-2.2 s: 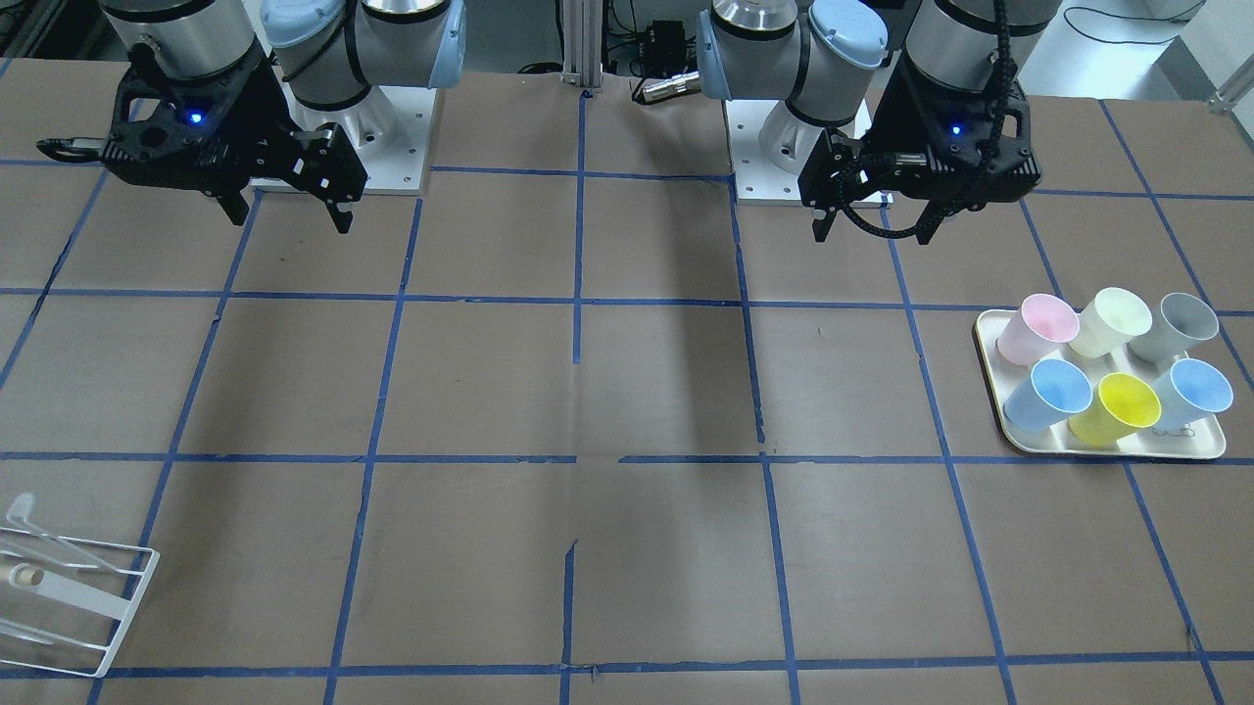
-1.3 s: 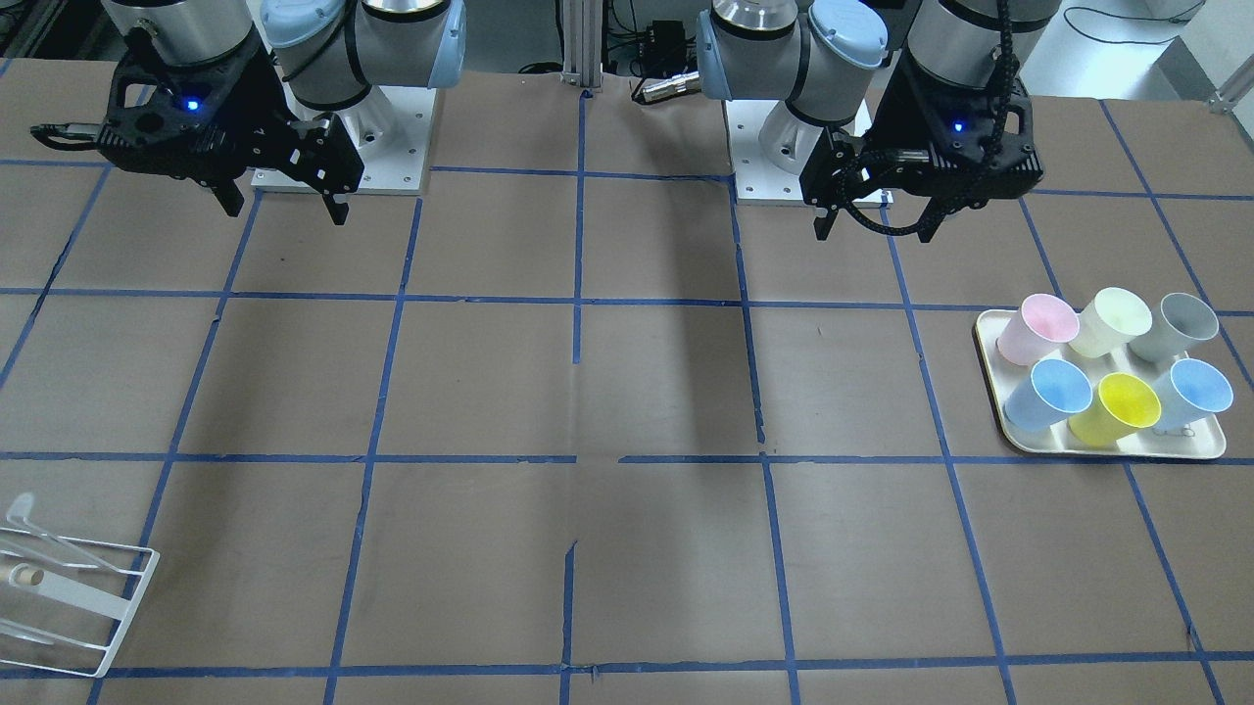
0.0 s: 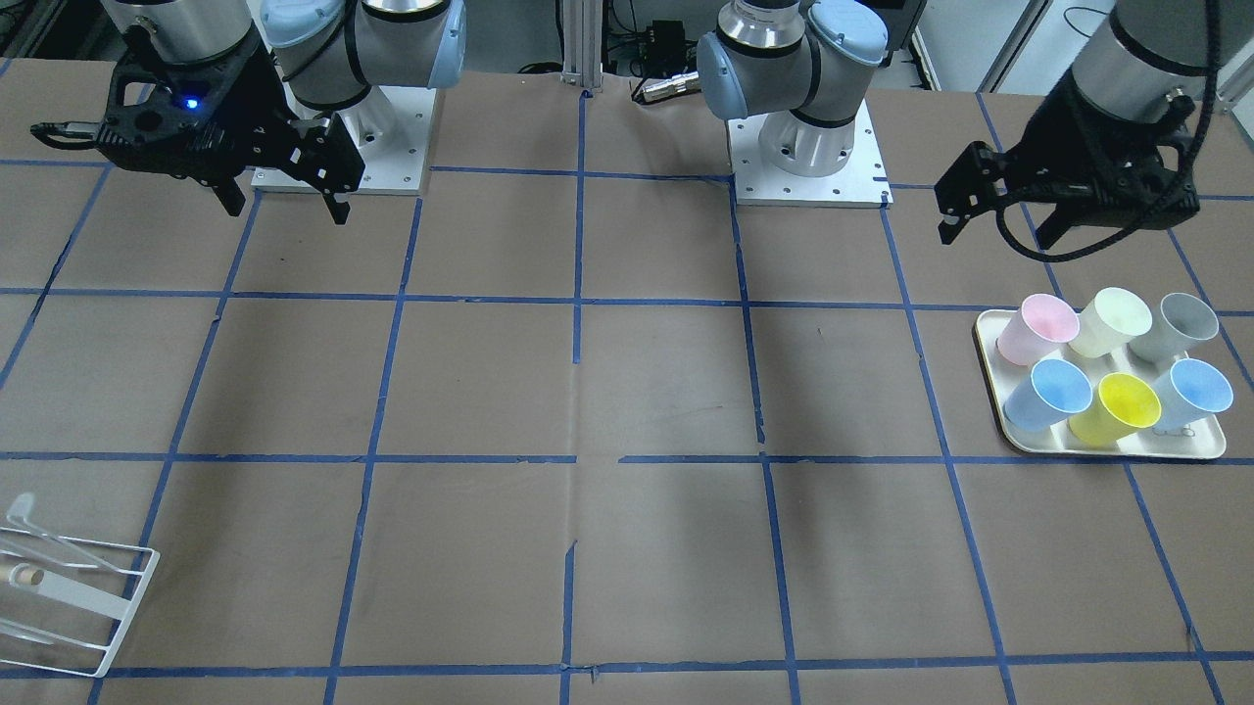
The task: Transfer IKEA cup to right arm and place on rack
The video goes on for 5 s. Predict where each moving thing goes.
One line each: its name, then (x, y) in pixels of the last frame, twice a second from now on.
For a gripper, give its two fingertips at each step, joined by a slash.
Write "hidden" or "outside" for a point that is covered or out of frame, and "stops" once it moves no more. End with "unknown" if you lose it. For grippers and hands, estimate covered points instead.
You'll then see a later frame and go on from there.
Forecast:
yellow plastic cup: (1117, 407) (1117, 407) (1117, 407) (1117, 407) (1117, 407) (1117, 405) (1117, 402) (1141, 376) (1051, 316) (918, 245) (799, 212)
robot's left gripper: (1036, 244)/(948, 238) (1144, 312)/(1060, 283) (1198, 385)/(1125, 336) (1200, 422)/(1137, 370) (1186, 438)/(1127, 390) (1169, 438)/(1123, 401) (1149, 421)/(1146, 418) (1177, 401)/(1176, 399) (1115, 336)/(1114, 333) (951, 274)/(950, 271) (796, 243)/(795, 241)
robot's right gripper: (340, 217)/(246, 210) (343, 216)/(249, 210) (413, 206)/(328, 215) (478, 180)/(405, 208) (500, 167)/(440, 201) (497, 171)/(449, 206) (510, 155)/(469, 202) (525, 135)/(499, 198) (497, 128)/(502, 198) (495, 138)/(505, 205) (501, 131)/(502, 210)

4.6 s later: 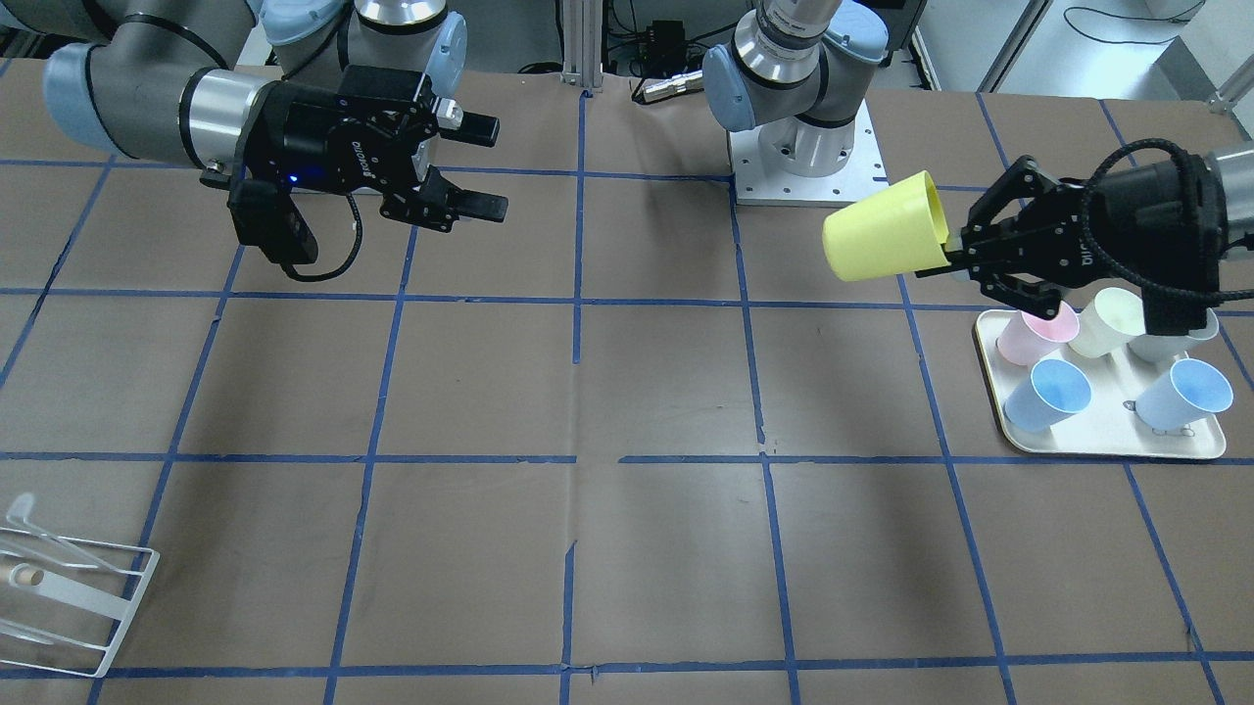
yellow plastic cup: (888, 229) (773, 207) (680, 186) (631, 168) (582, 150) (565, 142) (556, 136) (537, 134) (511, 135) (484, 136) (449, 171)
robot's left gripper: (912, 263)/(911, 260) (767, 241)/(767, 238) (687, 227)/(687, 225) (628, 202)/(628, 199) (592, 187)/(592, 184) (571, 178)/(571, 175) (565, 172)/(564, 169) (564, 170)/(563, 162) (584, 191)/(584, 113) (660, 163)/(664, 59) (690, 141)/(684, 39)
robot's right gripper: (496, 136)/(505, 205) (502, 130)/(502, 210) (499, 118)/(508, 192) (494, 112)/(512, 177) (504, 109)/(521, 172) (512, 105)/(527, 168) (523, 112)/(535, 164) (528, 114)/(538, 159) (520, 116)/(531, 160) (474, 113)/(495, 156) (426, 163)/(445, 197)

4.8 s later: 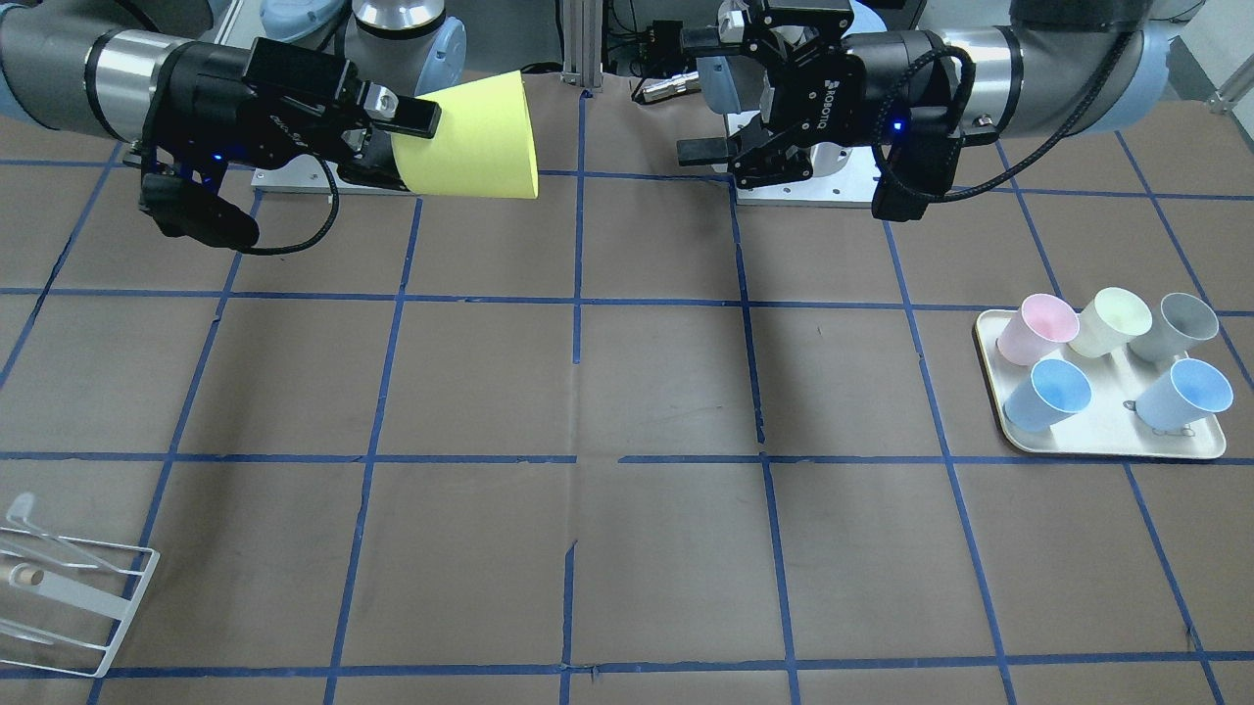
yellow plastic cup: (470, 137) (427, 207) (383, 277) (316, 325) (223, 349) (131, 373) (93, 412) (57, 451) (28, 485) (31, 493) (34, 501)
robot's left gripper: (675, 146)/(679, 45) (734, 169)/(704, 74) (769, 207)/(704, 136) (796, 230)/(707, 197) (854, 249)/(757, 235) (919, 253)/(821, 248) (953, 245)/(857, 255) (912, 252)/(819, 256) (900, 250)/(808, 252) stops
robot's right gripper: (438, 128)/(464, 169) (423, 212)/(427, 236) (391, 289)/(373, 291) (331, 312)/(294, 306) (231, 309)/(171, 305) (164, 362)/(91, 360) (88, 403)/(11, 402) (54, 447)/outside (35, 470)/outside (39, 479)/outside (49, 489)/outside

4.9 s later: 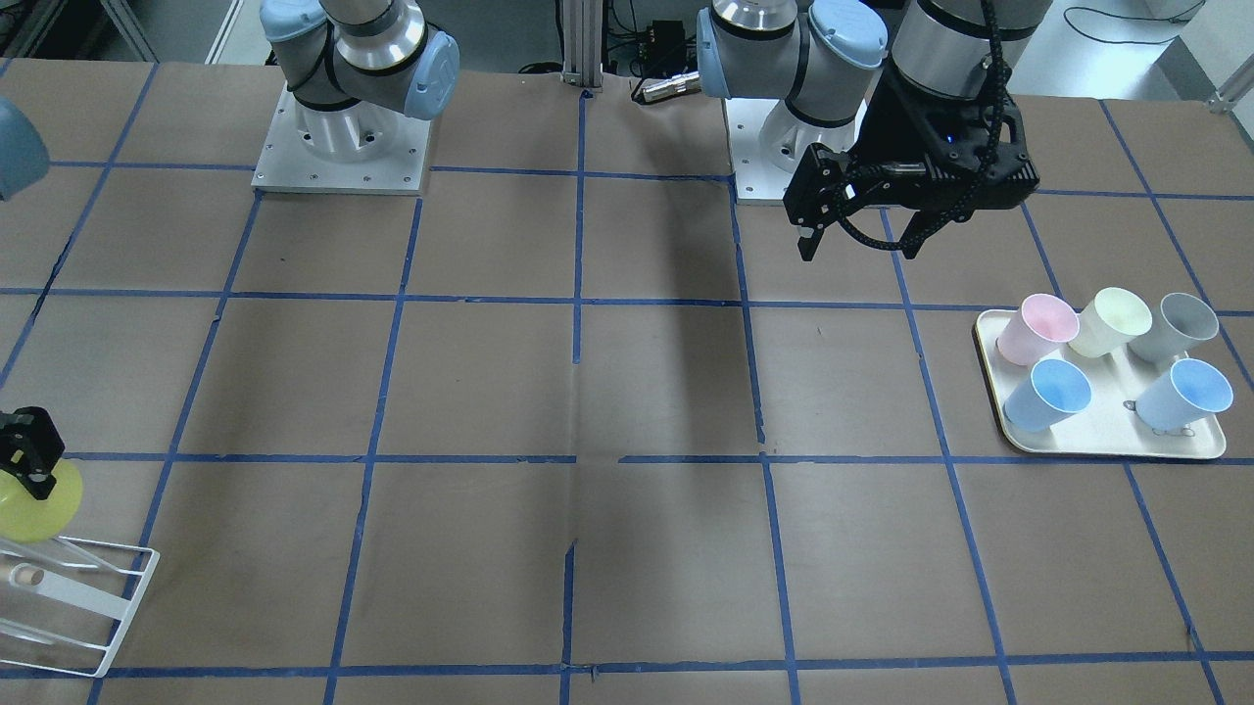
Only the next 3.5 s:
yellow plastic cup: (33, 499) (36, 506) (38, 512) (44, 520) stops
robot's left gripper: (900, 254)/(808, 255) (899, 254)/(807, 255) (909, 261)/(816, 264) (921, 269)/(825, 272) (920, 264)/(824, 267) (916, 261)/(821, 264) stops
robot's right gripper: (47, 488)/outside (50, 491)/outside (54, 503)/outside (64, 511)/outside (71, 490)/outside (87, 371)/outside (188, 268)/(89, 266) (318, 227)/(220, 227)

